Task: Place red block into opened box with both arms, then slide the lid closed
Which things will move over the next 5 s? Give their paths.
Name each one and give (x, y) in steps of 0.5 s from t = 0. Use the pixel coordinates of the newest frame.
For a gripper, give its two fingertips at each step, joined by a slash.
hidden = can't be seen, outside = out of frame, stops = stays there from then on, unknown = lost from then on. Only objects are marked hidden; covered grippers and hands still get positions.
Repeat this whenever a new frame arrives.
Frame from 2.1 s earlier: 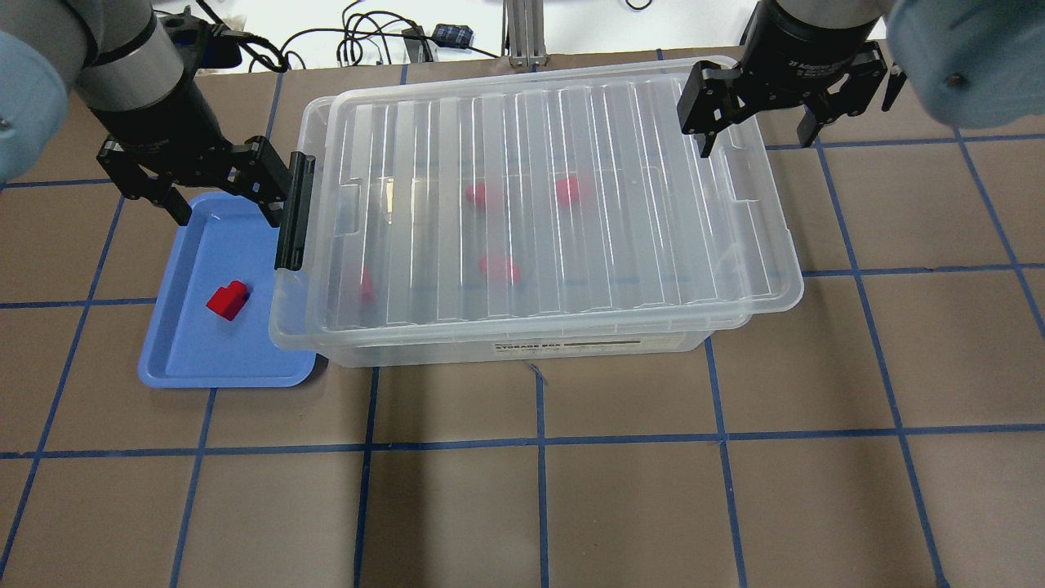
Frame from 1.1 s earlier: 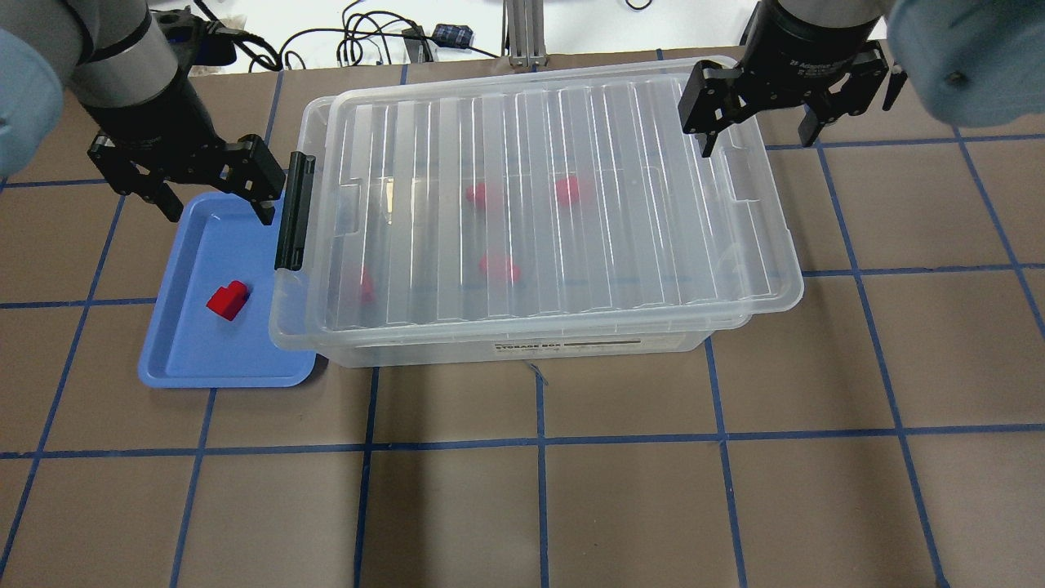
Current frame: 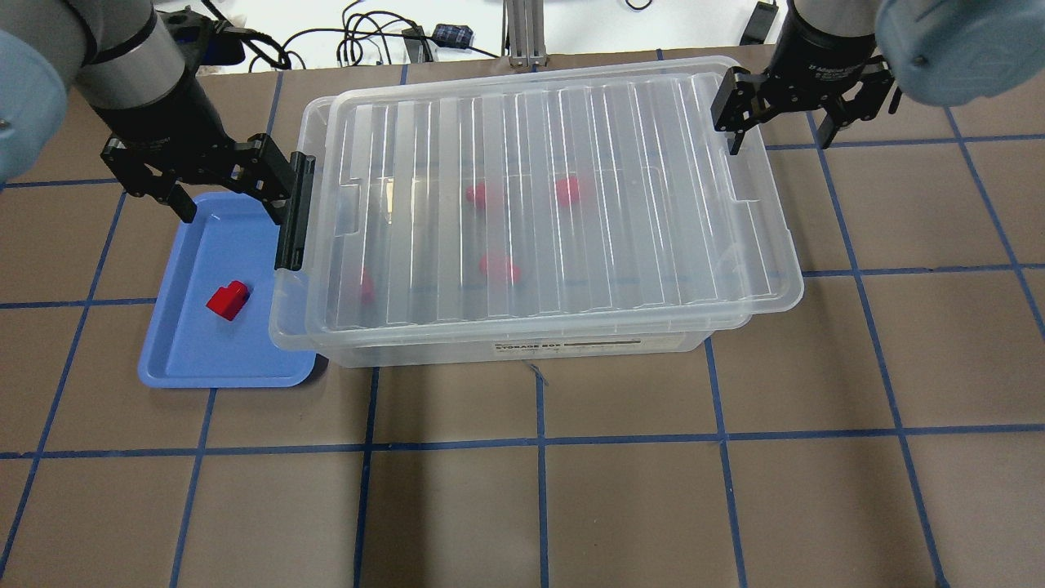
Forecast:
clear plastic lid: (545, 201) (545, 201) (545, 201) (550, 201) (576, 199) (628, 197) (680, 195) (702, 194) stops
robot's left gripper: (197, 217)/(279, 218) (197, 218)/(280, 219) (196, 218)/(278, 219) (195, 218)/(277, 219) (177, 216)/(259, 214) (90, 215)/(164, 219) (91, 226)/(157, 236) (139, 249)/(193, 268) (173, 264)/(219, 285) (177, 282)/(216, 304) (182, 291)/(220, 312)
robot's right gripper: (735, 147)/(819, 142) (727, 151)/(798, 143) (749, 159)/(817, 151) (752, 161)/(818, 150) (783, 158)/(847, 145) (849, 157)/(915, 145) (901, 157)/(968, 146) (915, 157)/(983, 146) (918, 144)/(987, 133) (916, 91)/(995, 76) (856, 87)/(949, 76)

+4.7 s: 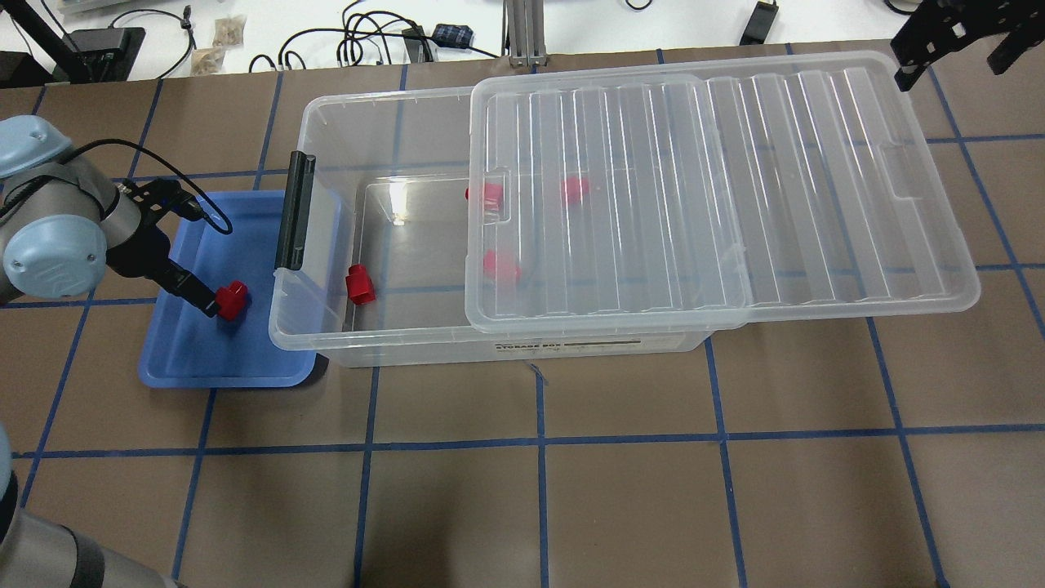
red block: (229, 299) (229, 299) (228, 298) (217, 284) (195, 257) (185, 214) (256, 190) (334, 205) (376, 248) (386, 264) (397, 279)
robot's left gripper: (177, 290)/(215, 312) (188, 289)/(225, 311) (200, 286)/(235, 308) (216, 293)/(229, 302) (201, 263)/(213, 269) (161, 205)/(177, 210) (230, 175)/(249, 177) (333, 203)/(353, 203) (372, 249)/(391, 248) (384, 268)/(401, 268) (397, 282)/(413, 281)
robot's right gripper: (903, 83)/(990, 68) (801, 96)/(895, 88) (740, 113)/(833, 107) stops

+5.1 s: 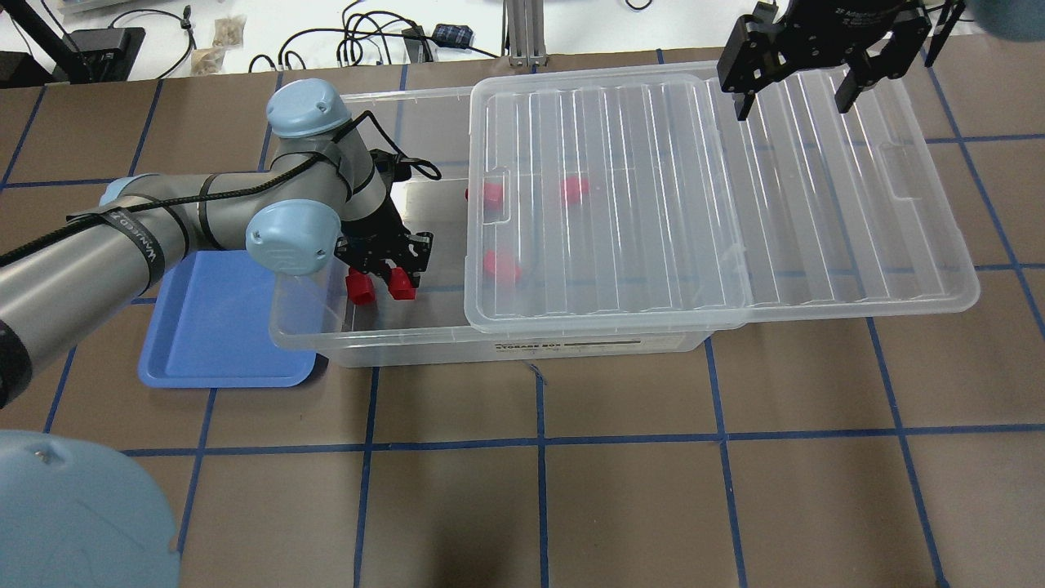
clear plastic lid: (704, 194) (704, 194) (704, 194) (704, 194) (704, 194) (704, 194) (704, 194) (695, 194) (686, 194) (676, 194) (628, 196)
robot's left gripper: (398, 287)/(414, 287) (397, 294)/(413, 293) (384, 290)/(422, 288) (359, 257)/(416, 253) (305, 191)/(372, 189) (253, 185)/(330, 187) (231, 204)/(309, 203) (231, 225)/(309, 224) stops
robot's right gripper: (743, 113)/(836, 107) (743, 113)/(835, 107) (743, 113)/(835, 107) (742, 114)/(835, 108) (742, 114)/(834, 108) (797, 104)/(889, 98) (937, 126)/(1021, 120) (982, 158)/outside (955, 172)/(1023, 166) (906, 165)/(971, 156) (855, 161)/(917, 150)

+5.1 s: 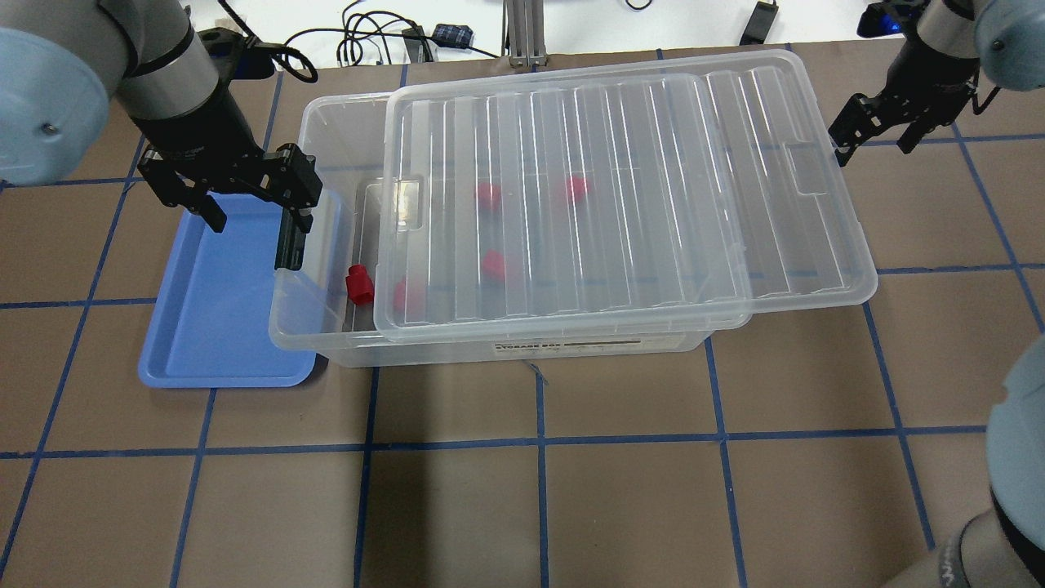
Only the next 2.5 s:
clear plastic lid: (612, 196) (579, 199) (558, 201) (538, 203) (521, 204) (521, 204)
robot's right gripper: (842, 160)/(903, 149) (800, 163)/(863, 153) (774, 163)/(838, 156) (751, 163)/(815, 155) (771, 130)/(841, 120) (745, 115)/(831, 107)

